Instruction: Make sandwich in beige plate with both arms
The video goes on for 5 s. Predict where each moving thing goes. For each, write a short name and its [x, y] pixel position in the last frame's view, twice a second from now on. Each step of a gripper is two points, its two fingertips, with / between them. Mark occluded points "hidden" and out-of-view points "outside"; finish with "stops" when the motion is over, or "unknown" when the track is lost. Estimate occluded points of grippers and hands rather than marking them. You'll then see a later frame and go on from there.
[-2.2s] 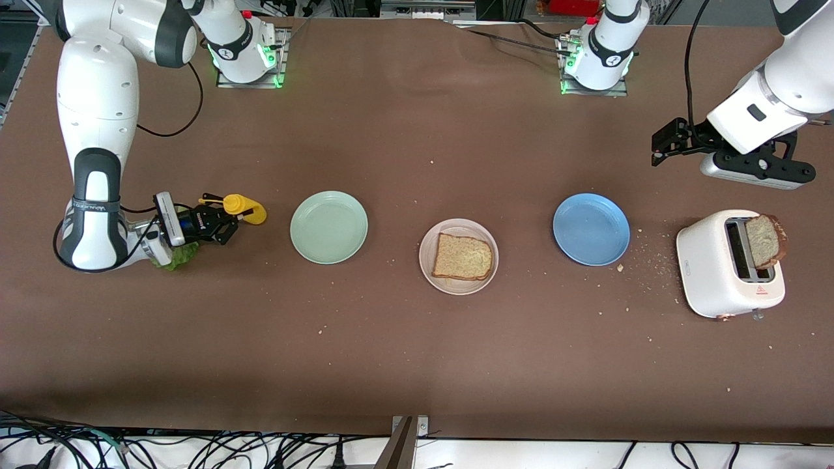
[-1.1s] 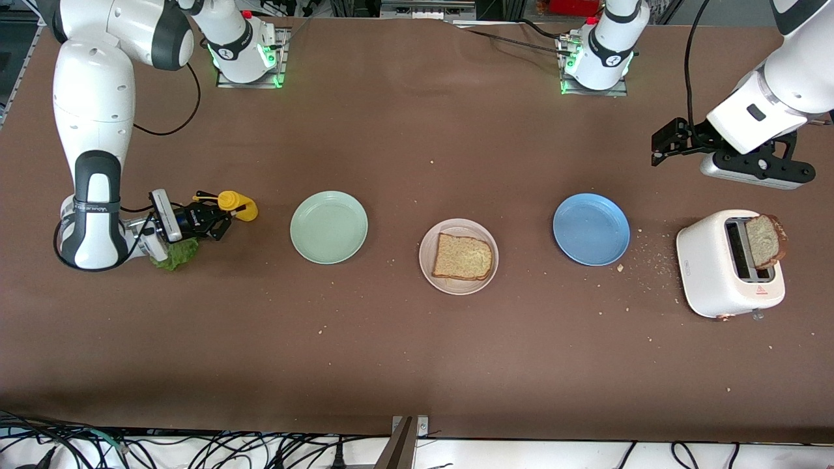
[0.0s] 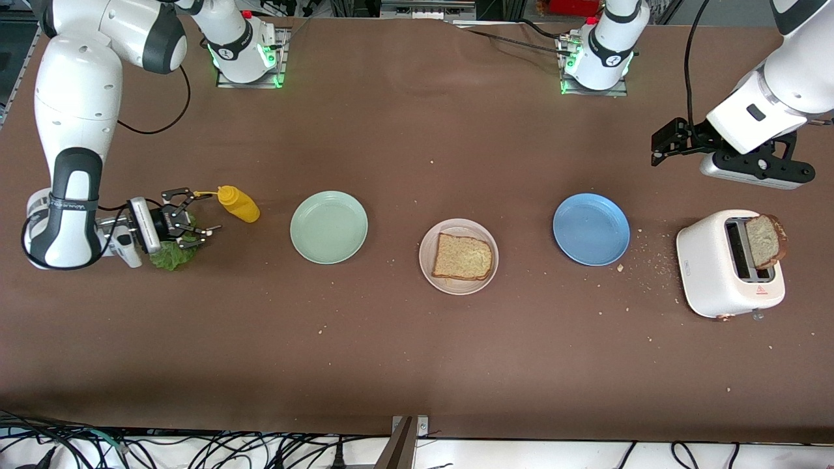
green lettuce leaf: [175, 244] [175, 244] [175, 244] [175, 244] [175, 244] [175, 244] [175, 244] [175, 244] [178, 242] [185, 245] [194, 252]
robot's right gripper: [222, 223]/[212, 195] [171, 234]/[168, 203] [127, 246]/[142, 209] [145, 256]/[163, 219] [162, 269]/[193, 241] [143, 280]/[176, 256] [157, 261]/[187, 242] [155, 253]/[185, 236] [163, 246]/[179, 237] [175, 244]/[178, 242] [178, 257]/[180, 255]

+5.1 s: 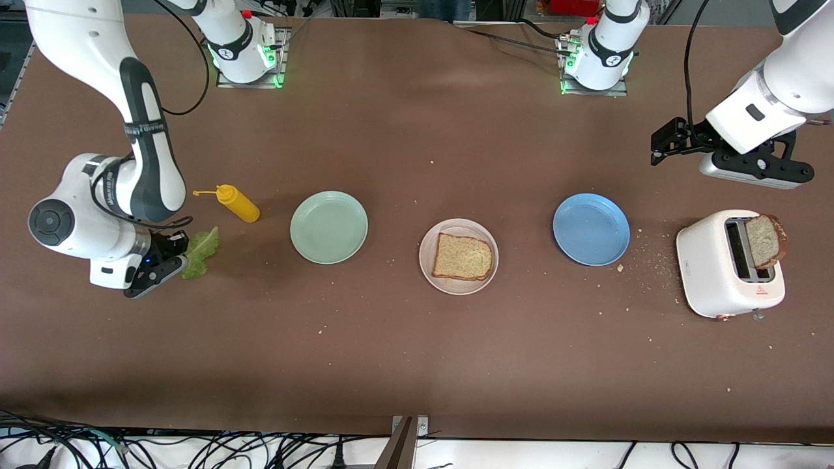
green lettuce leaf: [195, 253] [239, 238] [331, 225] [420, 239] [462, 261] [468, 266] [469, 262] [463, 262] stops
robot's right gripper: [179, 257]/[182, 256] [214, 242]/[216, 241] [320, 216]/[323, 216] [413, 234]/[415, 235] [455, 255]/[457, 256] [463, 261]/[465, 262] [460, 256]/[462, 257] [454, 255]/[460, 257] [444, 244]/[469, 252] [406, 230]/[438, 239] [283, 241]/[325, 238]

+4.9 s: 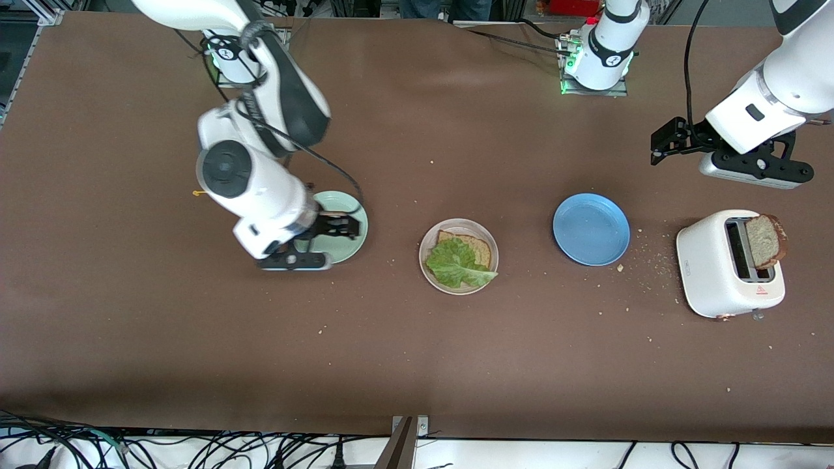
robot's left gripper: [655, 160]/[706, 169] [655, 160]/[706, 169] [655, 160]/[706, 169] [655, 160]/[706, 169] [654, 160]/[706, 169] [654, 160]/[706, 169] [655, 160]/[706, 169] [659, 161]/[712, 169] [665, 160]/[719, 168] [671, 162]/[724, 168] [684, 166]/[737, 171]
robot's right gripper: [304, 237]/[345, 236] [194, 258]/[238, 246] [175, 245]/[219, 233] [160, 242]/[205, 230] [159, 241]/[205, 230] [158, 241]/[203, 230] [158, 241]/[204, 230] [160, 241]/[205, 230] [161, 241]/[206, 230] [168, 240]/[212, 229] [174, 239]/[219, 227]

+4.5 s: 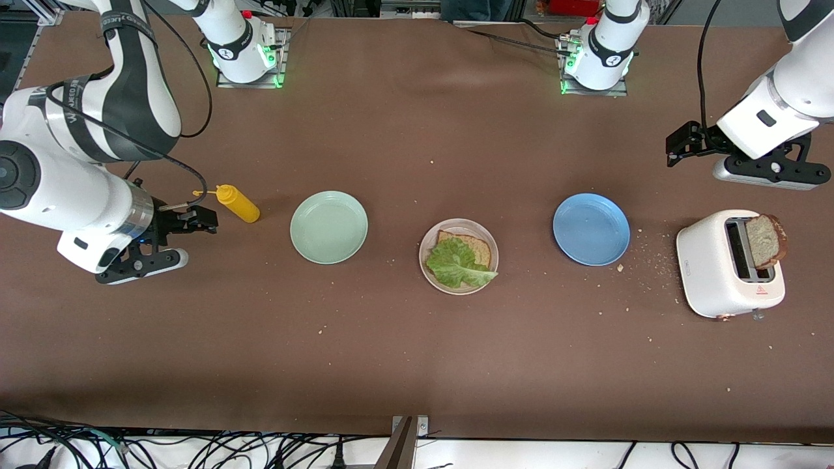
bread slice with dark crust: [765, 241] [765, 241] [765, 241] [765, 241] [765, 241] [765, 241] [765, 241] [765, 241] [765, 241] [763, 240] [742, 236]
robot's left gripper: [671, 161]/[724, 168] [684, 166]/[736, 171] [685, 167]/[737, 171] [685, 167]/[737, 171] [686, 167]/[738, 171] [717, 181]/[768, 181] [761, 223]/[812, 222] [757, 245]/[803, 246] [756, 241]/[786, 241] [764, 240]/[769, 240] [779, 231]/[783, 231]
robot's right gripper: [167, 240]/[211, 229] [174, 240]/[219, 227] [179, 238]/[223, 225] [180, 237]/[224, 225] [177, 237]/[222, 226] [159, 235]/[207, 227] [172, 235]/[219, 226] [178, 235]/[225, 226] [183, 234]/[230, 224] stops

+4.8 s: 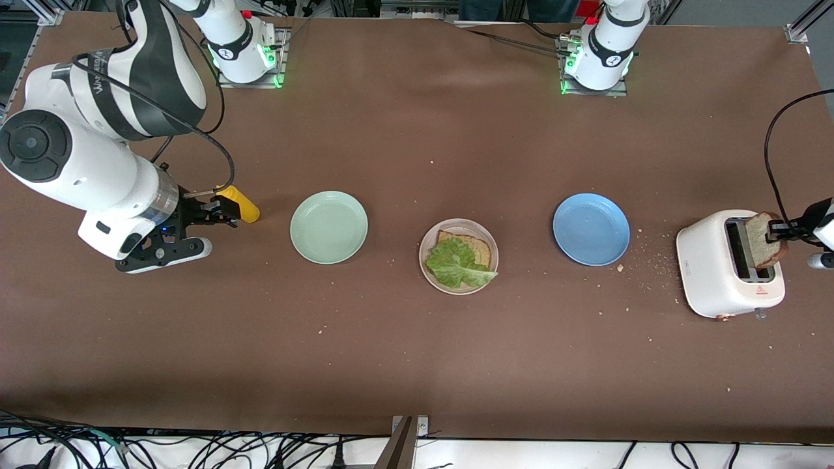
bread slice with dark crust: [765, 240] [714, 232] [664, 224] [576, 226] [507, 236] [474, 246] [457, 254] stops
robot's left gripper: [768, 238]/[772, 238] [787, 216]/[792, 217] [708, 212]/[712, 214] [582, 219]/[585, 220] [520, 234]/[521, 235] [489, 251]/[490, 252] [470, 254]/[471, 256] [476, 251]/[483, 264] [500, 242]/[514, 260] [560, 218]/[585, 240] [629, 179]/[671, 202]
robot's right gripper: [185, 233]/[232, 223] [186, 231]/[232, 220] [187, 231]/[234, 220] [187, 231]/[234, 220] [187, 231]/[234, 220] [187, 231]/[234, 220] [187, 231]/[234, 219] [187, 231]/[234, 219] [185, 231]/[232, 220] [172, 232]/[220, 224] [134, 235]/[183, 232]

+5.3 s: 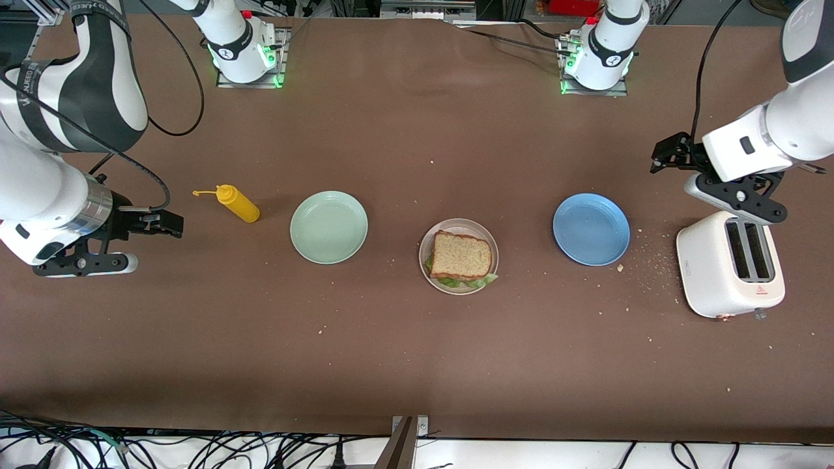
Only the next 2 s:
robot's left gripper: [654, 168]/[700, 189] [684, 180]/[733, 196] [689, 174]/[741, 188] [682, 153]/[734, 161] [682, 153]/[734, 162]

